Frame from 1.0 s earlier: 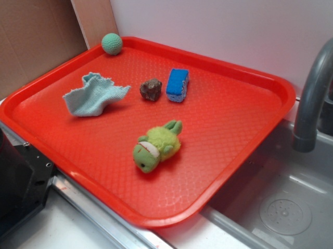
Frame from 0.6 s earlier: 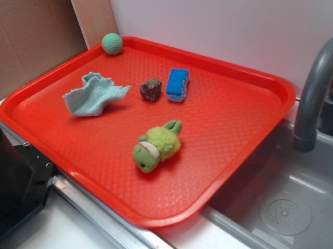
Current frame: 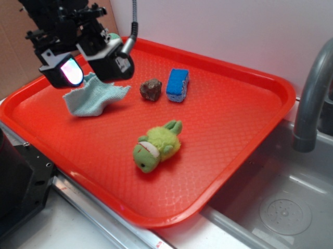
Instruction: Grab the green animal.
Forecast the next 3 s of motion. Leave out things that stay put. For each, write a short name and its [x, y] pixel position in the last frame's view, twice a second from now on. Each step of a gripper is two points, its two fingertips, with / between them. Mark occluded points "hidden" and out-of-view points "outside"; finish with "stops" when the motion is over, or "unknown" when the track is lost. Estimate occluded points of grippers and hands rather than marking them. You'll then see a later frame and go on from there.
green plush turtle: [158, 146] [158, 146] [158, 146] [164, 147] [147, 100] [122, 41] [108, 6]
robot's right gripper: [80, 79]/[118, 70] [82, 80]/[120, 70] [131, 118]/[170, 126] [155, 144]/[189, 161] [152, 127]/[176, 140] [115, 22]/[143, 26] [98, 6]/[123, 10]

